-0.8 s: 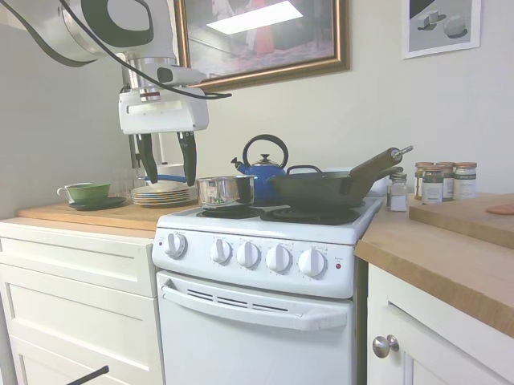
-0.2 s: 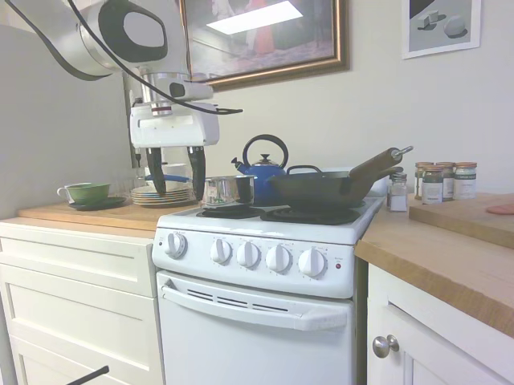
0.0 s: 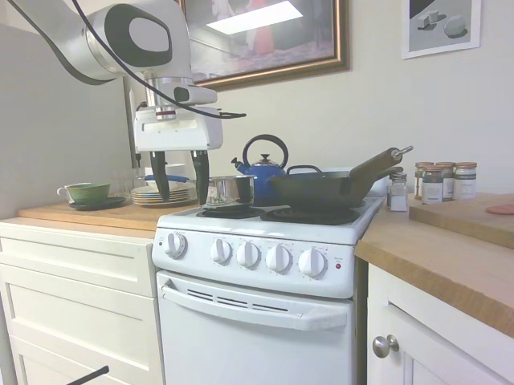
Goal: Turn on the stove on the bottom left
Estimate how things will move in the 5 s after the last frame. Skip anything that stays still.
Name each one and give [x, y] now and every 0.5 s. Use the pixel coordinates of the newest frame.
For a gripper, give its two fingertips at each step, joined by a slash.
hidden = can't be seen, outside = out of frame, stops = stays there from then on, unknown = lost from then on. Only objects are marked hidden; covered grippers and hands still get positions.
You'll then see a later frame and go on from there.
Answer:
robot gripper with black fingers: [165, 201]/[202, 205] [182, 213]/[218, 217] [197, 223]/[231, 229] [203, 228]/[227, 232] [210, 233]/[224, 235] [217, 237]/[223, 238] [223, 244]/[230, 245] [220, 246]/[227, 247] [217, 246]/[223, 246] [213, 245]/[219, 245] [211, 245]/[216, 246]

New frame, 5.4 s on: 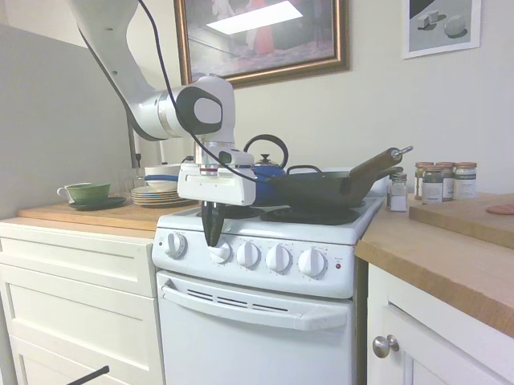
robot gripper with black fingers: [209, 246]/[214, 246] [206, 252]/[210, 252] [207, 257]/[210, 257] [207, 258]/[210, 258] [206, 261]/[209, 260] [204, 259]/[207, 259] [195, 255]/[199, 255] [188, 248]/[195, 249] [188, 239]/[197, 241] [188, 233]/[202, 237] [186, 233]/[212, 239]

